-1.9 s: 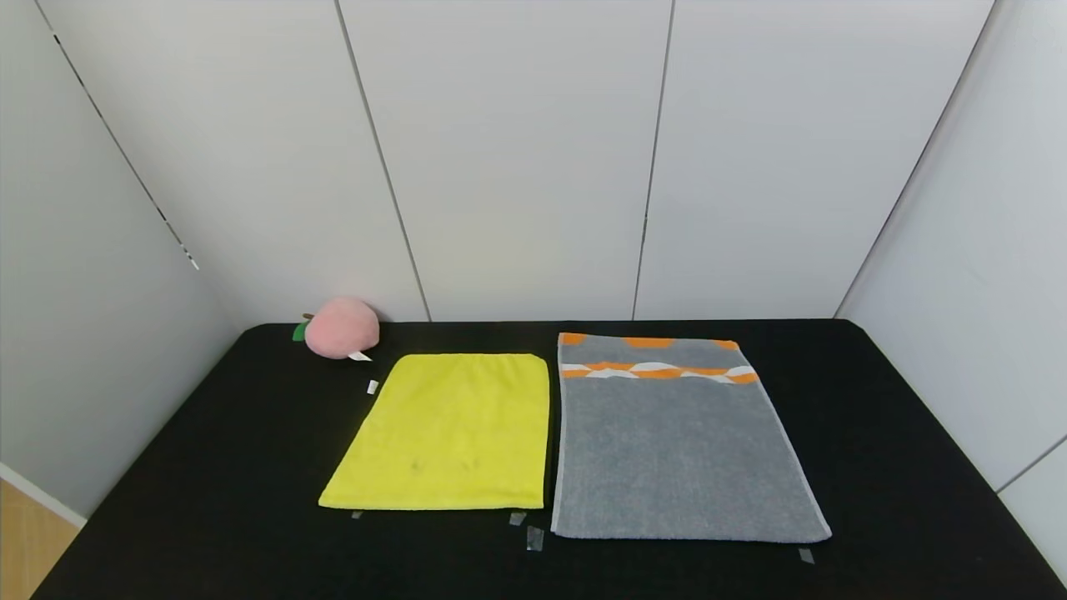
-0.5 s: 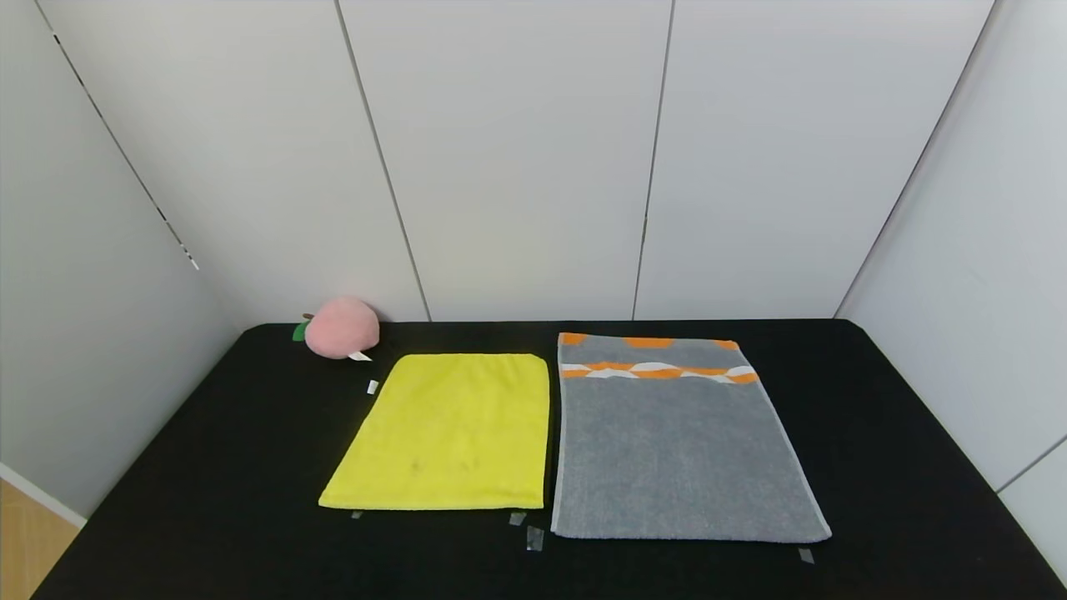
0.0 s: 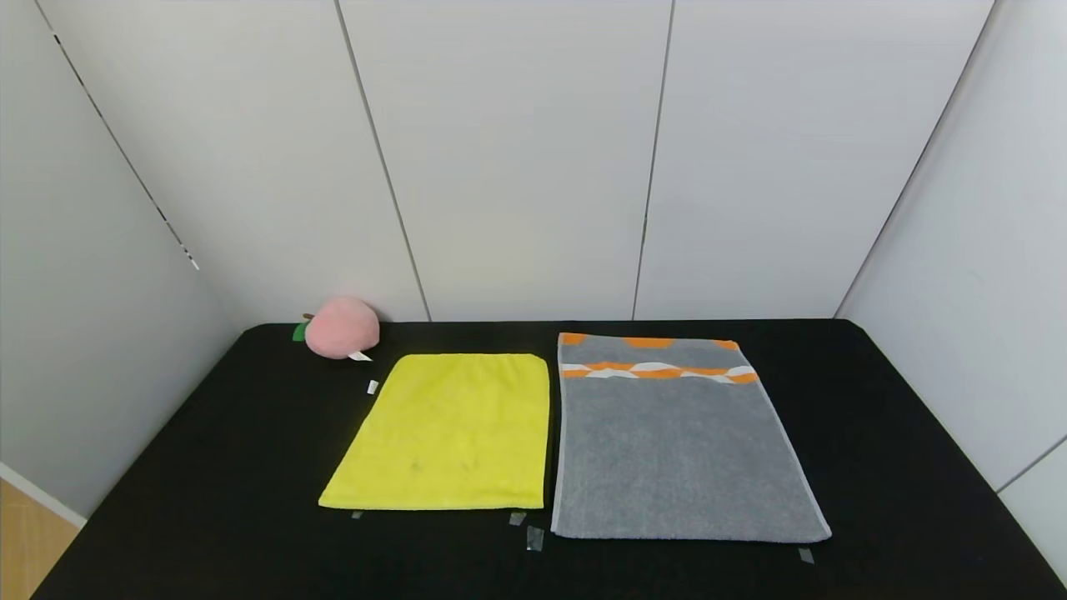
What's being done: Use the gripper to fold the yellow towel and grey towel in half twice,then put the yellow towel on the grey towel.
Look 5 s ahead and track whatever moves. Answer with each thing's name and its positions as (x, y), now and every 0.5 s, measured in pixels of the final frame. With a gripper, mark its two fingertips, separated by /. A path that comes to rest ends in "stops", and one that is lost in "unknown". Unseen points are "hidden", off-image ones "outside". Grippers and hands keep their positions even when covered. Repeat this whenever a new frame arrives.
robot's left gripper: outside outside outside/(118, 479) (244, 406)/(328, 472) (405, 414)/(477, 484) (483, 449)/(548, 522) (533, 476)/(591, 549) (556, 486)/(610, 558) (555, 491)/(606, 558) (554, 493)/(605, 559) (551, 487)/(602, 549)
robot's right gripper: outside outside outside (957, 426)/(1051, 396) (873, 456)/(949, 425) (840, 484)/(907, 453) (828, 501)/(893, 471) (821, 506)/(884, 477) stops

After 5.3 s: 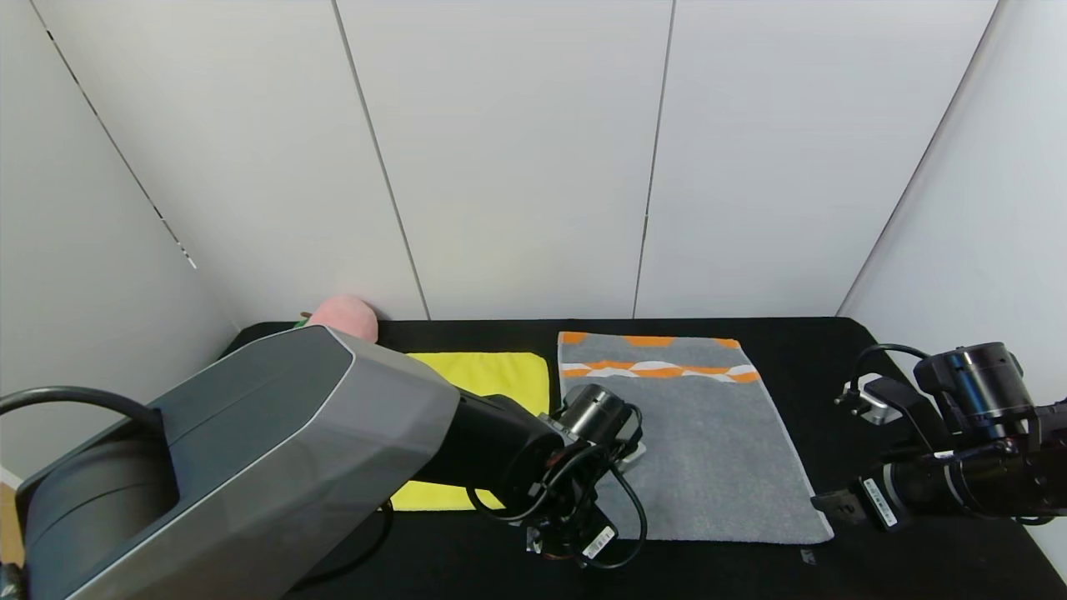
grey towel with orange pattern: (675, 443) (675, 443) (675, 442) (675, 441) (675, 440) (675, 440) (675, 438) (674, 436) (677, 444) (680, 453) (687, 467)
robot's left gripper: (556, 494)/(593, 539) (572, 513)/(575, 516) (572, 507)/(575, 511) (576, 501)/(579, 505) (571, 498)/(575, 502) (571, 497)/(574, 501) (570, 497)/(574, 500) (570, 497)/(574, 501) (570, 498)/(574, 501) (566, 520)/(569, 524) (557, 551)/(561, 556)
robot's right gripper: (818, 502)/(882, 473) (819, 505)/(882, 476) (816, 510)/(879, 481) (803, 529)/(861, 496) (788, 542)/(842, 505) (781, 546)/(833, 508) (784, 541)/(815, 516) (800, 527)/(803, 524) (804, 523)/(807, 520) (825, 540)/(829, 537) (857, 572)/(860, 569)

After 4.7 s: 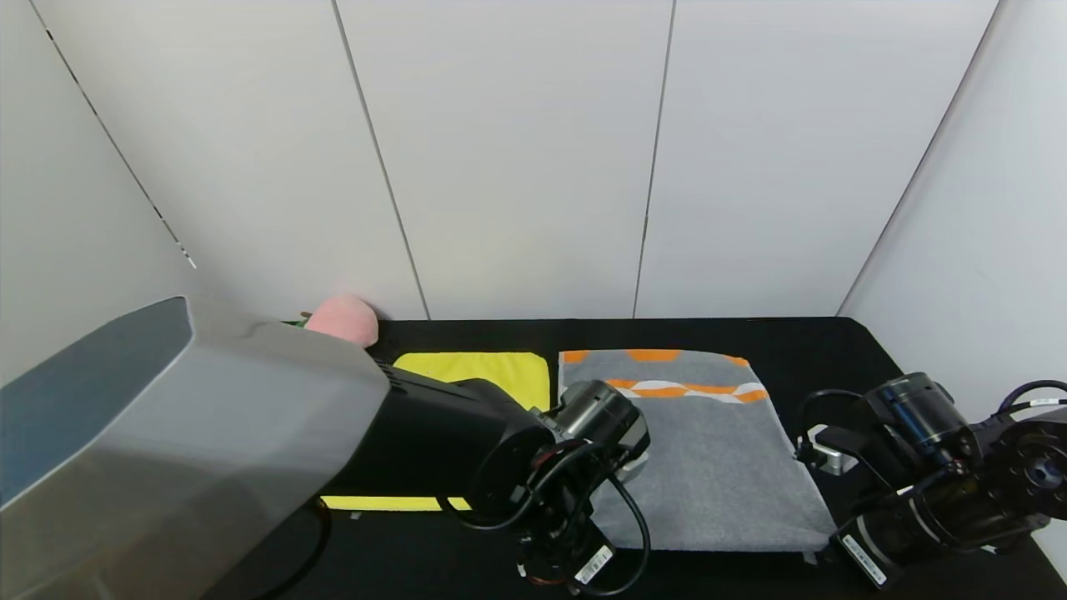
grey towel with orange pattern: (682, 457) (690, 473) (689, 447) (681, 414) (673, 408) (672, 404) stops
robot's left gripper: (563, 533)/(566, 538) (555, 550)/(559, 555) (559, 491)/(563, 495) (561, 412)/(565, 415) (561, 379)/(565, 381) (577, 368)/(581, 370) (579, 363)/(582, 365) (570, 355)/(575, 356) (555, 348)/(592, 360) (537, 351)/(588, 369) (518, 354)/(576, 373)
robot's right gripper: (840, 553)/(843, 551) (858, 561)/(861, 558) (847, 490)/(851, 488) (814, 416)/(818, 415) (791, 382)/(795, 381) (779, 368)/(783, 368) (758, 360)/(762, 360) (753, 373)/(757, 373) (740, 375)/(776, 374) (740, 387)/(790, 385) (743, 407)/(800, 405)

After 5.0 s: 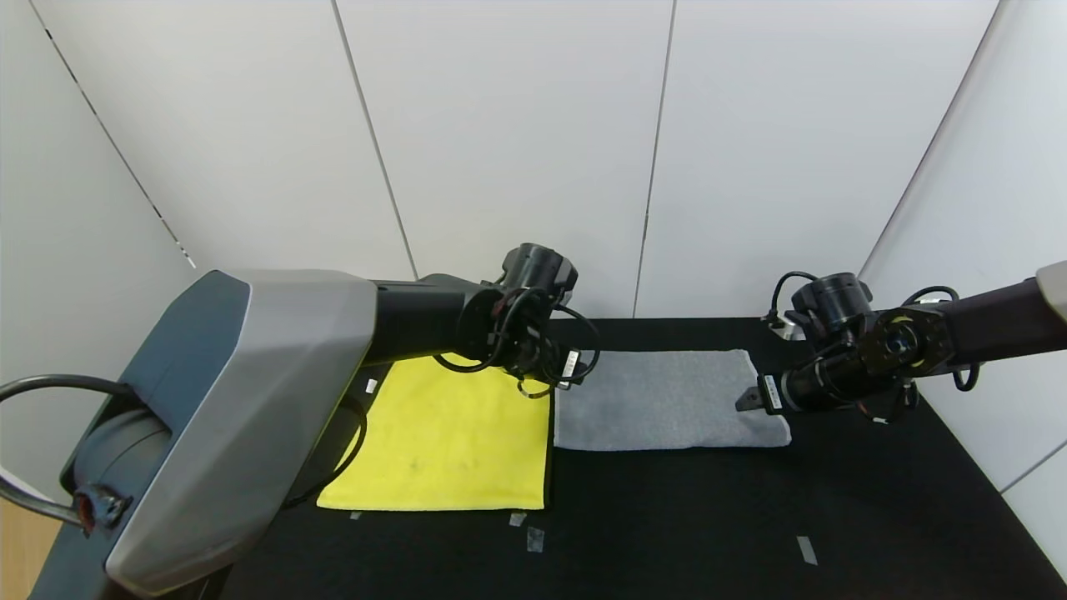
robot's left gripper: (518, 354)/(576, 373) (505, 354)/(565, 373) (499, 353)/(560, 372) (497, 354)/(559, 373) (495, 354)/(556, 373) (490, 351)/(552, 369) (473, 348)/(536, 365) (456, 352)/(520, 369) (433, 357)/(498, 372) stops
robot's right gripper: (743, 407)/(800, 405) (733, 409)/(791, 409) (730, 410)/(778, 412) (749, 413)/(754, 413) (762, 410)/(767, 410) (790, 391)/(795, 391) (757, 370)/(762, 370) (696, 362)/(701, 361) (654, 376)/(659, 375) (624, 395)/(646, 390) (603, 394)/(647, 387)

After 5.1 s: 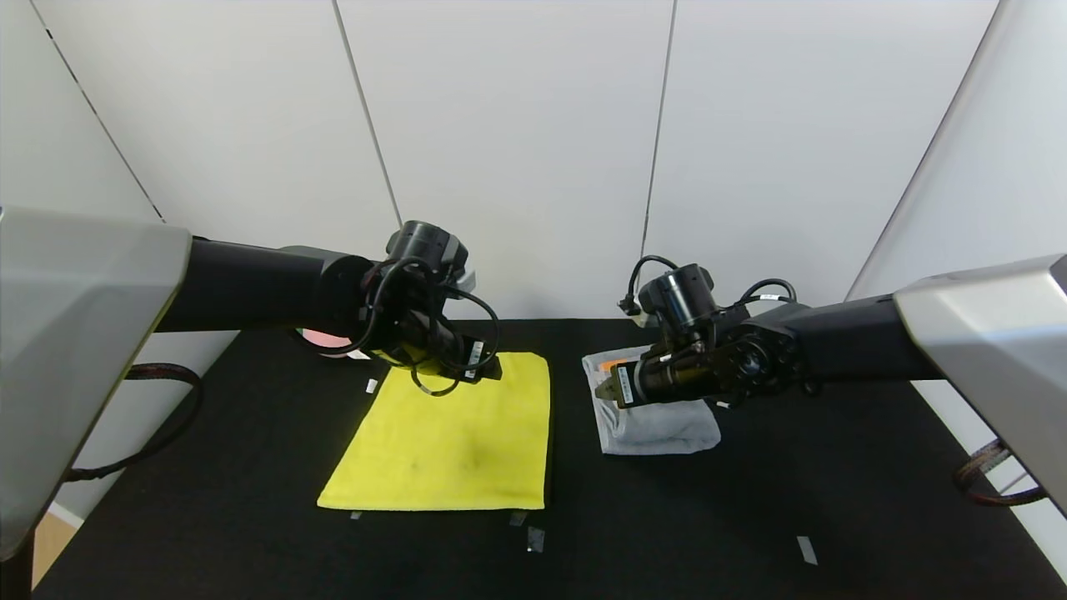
robot's left gripper: (427, 358)/(493, 373) (396, 366)/(464, 382) (327, 392)/(391, 425) (301, 418)/(361, 451) (300, 443)/(357, 475) (308, 464)/(362, 497) (312, 477)/(363, 512) (309, 482)/(360, 517) (314, 481)/(365, 515) (325, 485)/(355, 505) (339, 493)/(342, 495)
robot's right gripper: (603, 391)/(649, 385) (606, 383)/(660, 372) (582, 409)/(637, 379) (542, 444)/(597, 403) (515, 481)/(570, 433) (499, 504)/(556, 456) (500, 511)/(559, 465) stops

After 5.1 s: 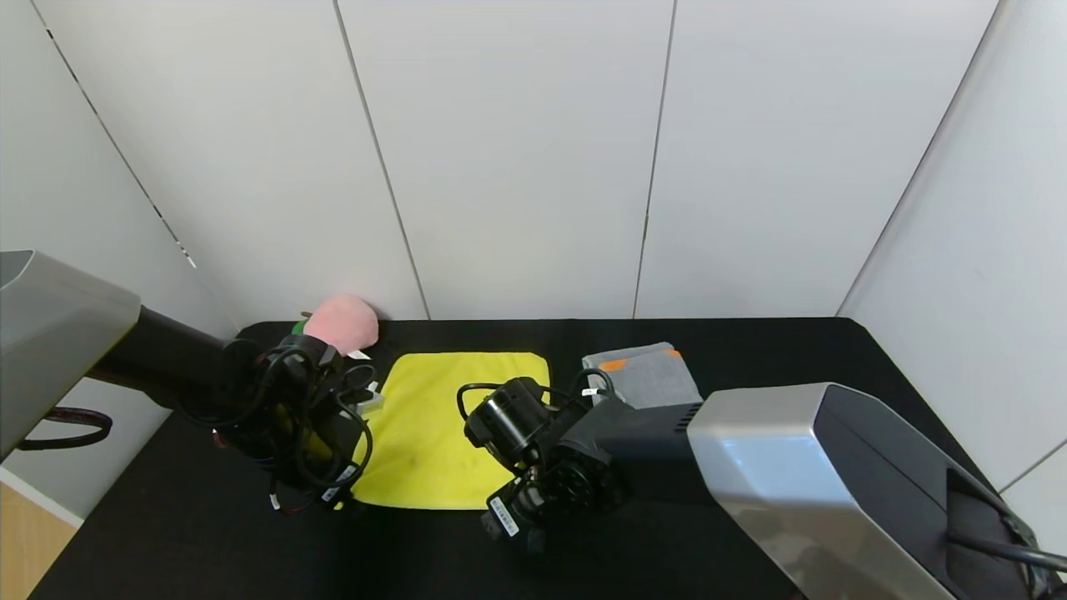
yellow towel: (450, 433) (450, 433) (450, 432) (448, 435) (444, 446) (435, 464) (431, 459) (441, 440) (449, 423) stops
robot's left gripper: (339, 493)/(342, 495) (339, 493)/(342, 495) (338, 493)/(341, 495) (339, 487)/(342, 489) (324, 502)/(327, 504) (290, 536)/(293, 539) (291, 491)/(296, 493) (318, 437)/(322, 438) (351, 403)/(355, 403) (366, 397)/(370, 397) (348, 394)/(384, 399)
robot's right gripper: (498, 516)/(557, 471) (496, 513)/(555, 470) (517, 497)/(534, 485) (527, 492)/(532, 489) (532, 507)/(537, 504) (539, 521)/(544, 518) (540, 483)/(546, 480) (540, 420)/(545, 419) (547, 393)/(551, 392) (551, 395)/(556, 394) (529, 398)/(568, 390)

